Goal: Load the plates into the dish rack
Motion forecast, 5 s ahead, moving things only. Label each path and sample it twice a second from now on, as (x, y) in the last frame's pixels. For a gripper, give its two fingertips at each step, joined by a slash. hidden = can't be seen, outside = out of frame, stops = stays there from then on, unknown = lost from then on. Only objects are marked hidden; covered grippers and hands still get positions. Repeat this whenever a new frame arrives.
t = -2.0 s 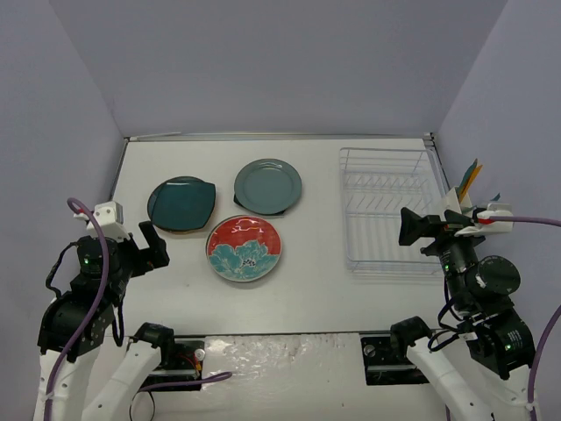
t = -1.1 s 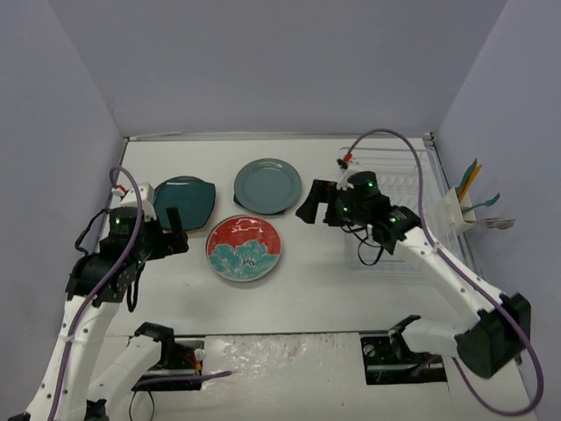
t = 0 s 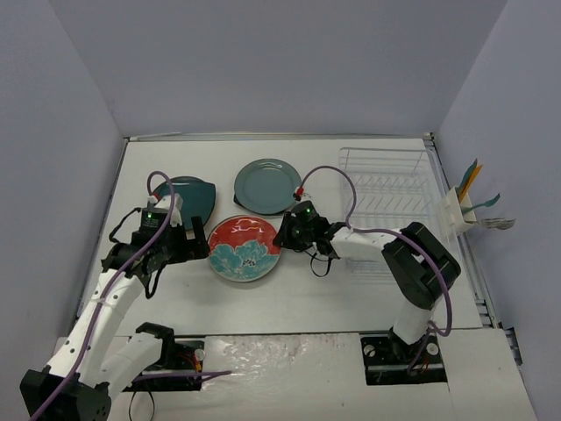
red plate with teal flower: (244, 248) (246, 247) (252, 248) (256, 247) (256, 247) (255, 247) (256, 246) (271, 228) (340, 159) (421, 157) (431, 160)
robot's left gripper: (178, 252)/(208, 248) (186, 254)/(214, 248) (207, 249)/(224, 244) (222, 251)/(227, 249) (232, 245)/(235, 244) (238, 244)/(241, 243) (235, 246)/(239, 245) (195, 198)/(224, 195) (166, 232)/(199, 231) (166, 229)/(199, 231) (170, 238)/(202, 241)
robot's right gripper: (278, 241)/(280, 242) (280, 238)/(281, 238) (289, 241)/(290, 242) (290, 241)/(291, 241) (288, 242)/(292, 243) (278, 246)/(285, 247) (279, 241)/(280, 241) (289, 220)/(291, 220) (372, 149)/(374, 149) (442, 150)/(444, 150) (451, 148)/(453, 148)

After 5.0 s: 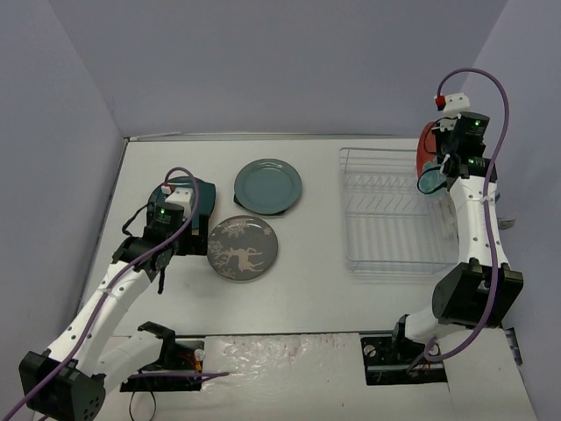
red plate with teal flower: (430, 160) (433, 167) (426, 180) stops
robot's left gripper: (170, 239)/(202, 241) (171, 238)/(202, 240) (171, 238)/(202, 241) (170, 245)/(202, 244) (179, 264)/(205, 249) (207, 264)/(221, 252) (217, 255)/(220, 252) (215, 256)/(215, 255) (214, 257)/(214, 257) stops
robot's right gripper: (450, 148)/(452, 148) (452, 156)/(454, 155) (441, 168)/(442, 168) (435, 148)/(464, 149) (382, 145)/(416, 146) (301, 216)/(320, 208) (280, 237)/(296, 231) (272, 246)/(291, 247) (256, 254)/(272, 260) (251, 251)/(262, 259) (256, 254)/(258, 256)

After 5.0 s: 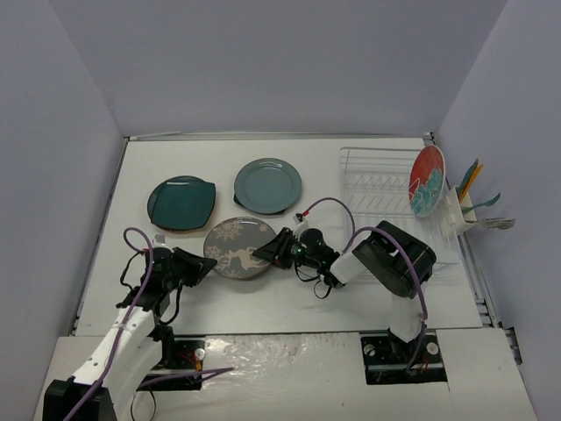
grey reindeer plate: (240, 248) (240, 239) (338, 159) (418, 163) (424, 164) (421, 174) (418, 181) stops
robot's left gripper: (215, 261)/(215, 261) (212, 268)/(222, 248) (182, 235)/(207, 223) (176, 239)/(206, 234) (177, 241)/(206, 238) (177, 242)/(206, 239) (175, 243)/(204, 239) (177, 244)/(205, 239) (180, 243)/(208, 236) (199, 233)/(222, 219) (199, 234)/(223, 221)
robot's right gripper: (256, 254)/(258, 255) (259, 237)/(261, 238) (354, 163)/(356, 163) (431, 163)/(434, 163) (439, 163)/(442, 162) (428, 178)/(431, 178) (424, 181)/(427, 181) (421, 171)/(432, 173) (417, 155)/(446, 158) (355, 151)/(380, 152) (283, 188)/(305, 193)

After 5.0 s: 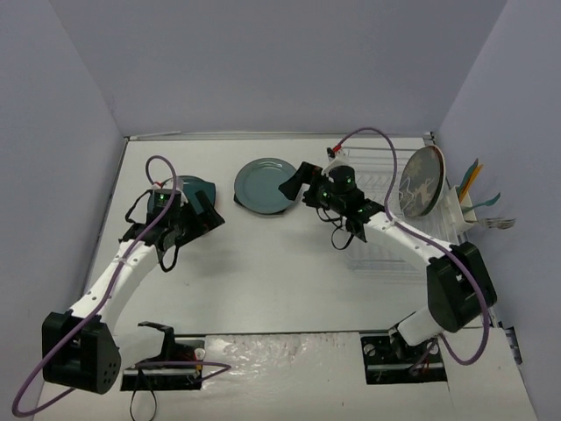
round grey-green plate: (267, 186) (267, 186) (267, 186) (263, 189) (257, 212) (262, 219) (264, 222) stops
square dark teal plate: (264, 189) (264, 189) (264, 189) (261, 192) (256, 209) (255, 213) stops
robot's left gripper: (199, 234)/(223, 221) (191, 247)/(217, 237) (187, 251)/(215, 242) (187, 252)/(214, 244) (185, 254)/(212, 246) stops
robot's right gripper: (283, 188)/(305, 193) (280, 191)/(299, 200) (284, 192)/(293, 197) (287, 201)/(290, 203) (283, 220)/(286, 221) (289, 223)/(291, 224) (291, 226)/(293, 227) (292, 224)/(294, 226) (289, 225)/(299, 231) (282, 222)/(292, 229) (286, 220)/(287, 221)

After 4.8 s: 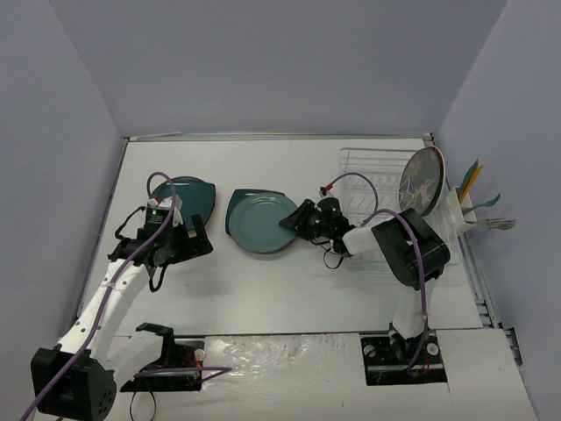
round grey-green plate: (264, 223) (270, 220) (288, 185) (341, 154) (410, 160) (418, 165) (413, 175) (411, 182) stops
robot's left gripper: (183, 255)/(211, 247) (183, 255)/(211, 247) (177, 246)/(207, 239) (170, 239)/(201, 236) (175, 245)/(205, 242) (175, 244)/(205, 242) (176, 244)/(205, 242) (176, 244)/(205, 240) (187, 243)/(214, 235) (193, 238)/(219, 229) (191, 239)/(218, 231)
robot's right gripper: (284, 223)/(288, 226) (291, 218)/(292, 219) (290, 187)/(291, 187) (371, 143)/(373, 143) (437, 146)/(439, 146) (431, 159)/(433, 159) (419, 173)/(421, 173) (405, 163)/(431, 165) (364, 155)/(392, 156) (277, 208)/(298, 213) (271, 220)/(290, 229)

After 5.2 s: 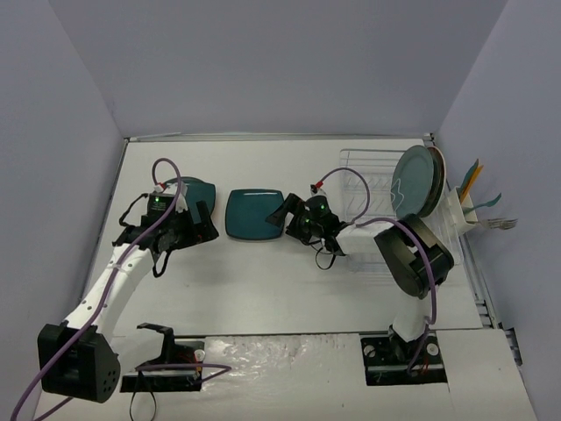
square dark teal plate: (255, 214) (253, 213) (250, 212) (250, 208) (259, 207) (281, 184) (348, 149) (391, 141) (412, 157) (420, 163) (414, 163)
robot's left gripper: (190, 240)/(217, 233) (187, 242)/(215, 236) (186, 244)/(214, 238) (185, 244)/(213, 238) (191, 252)/(217, 243) (199, 244)/(223, 233) (201, 232)/(225, 222) (189, 242)/(216, 237) (185, 247)/(213, 243) stops
robot's right gripper: (269, 219)/(287, 230) (264, 218)/(276, 229) (272, 228)/(273, 228) (273, 214)/(273, 214) (283, 211)/(283, 211) (293, 196)/(293, 196) (346, 166)/(347, 166) (421, 156)/(421, 156) (440, 156)/(441, 156) (450, 157)/(451, 157) (437, 150)/(437, 150)

